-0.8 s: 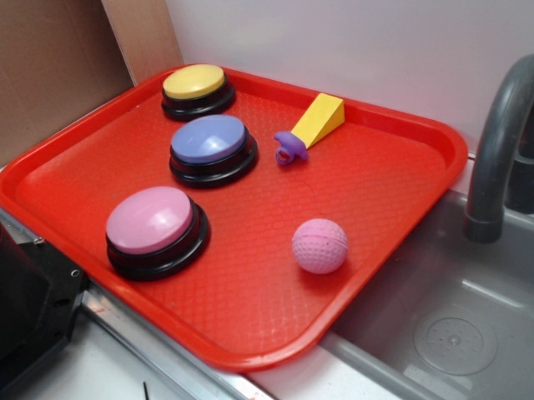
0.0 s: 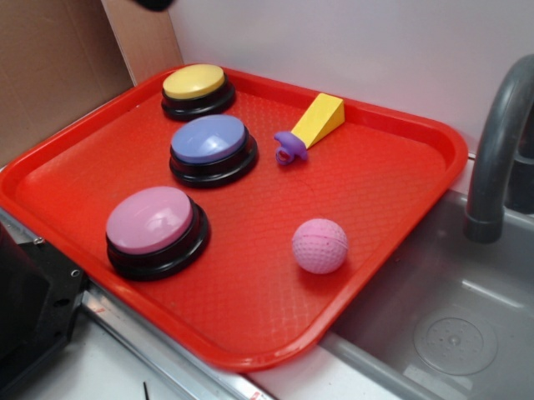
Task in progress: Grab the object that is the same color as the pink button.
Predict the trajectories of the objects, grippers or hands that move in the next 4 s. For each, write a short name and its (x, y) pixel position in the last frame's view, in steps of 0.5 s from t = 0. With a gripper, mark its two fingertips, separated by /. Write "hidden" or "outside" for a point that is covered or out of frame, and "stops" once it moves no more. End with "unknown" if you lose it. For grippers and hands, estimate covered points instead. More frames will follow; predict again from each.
pink dimpled ball: (320, 246) (320, 246) (320, 246) (320, 246) (320, 246) (320, 246) (256, 199) (175, 140) (94, 82)
robot's right gripper: outside/(177, 2) (275, 44)/(256, 103) (290, 102)/(246, 159) (292, 104)/(248, 162) (312, 200)/(267, 258) (357, 237)/(307, 293) (352, 255)/(316, 296) (270, 165)/(252, 200) (108, 80)/(110, 103)

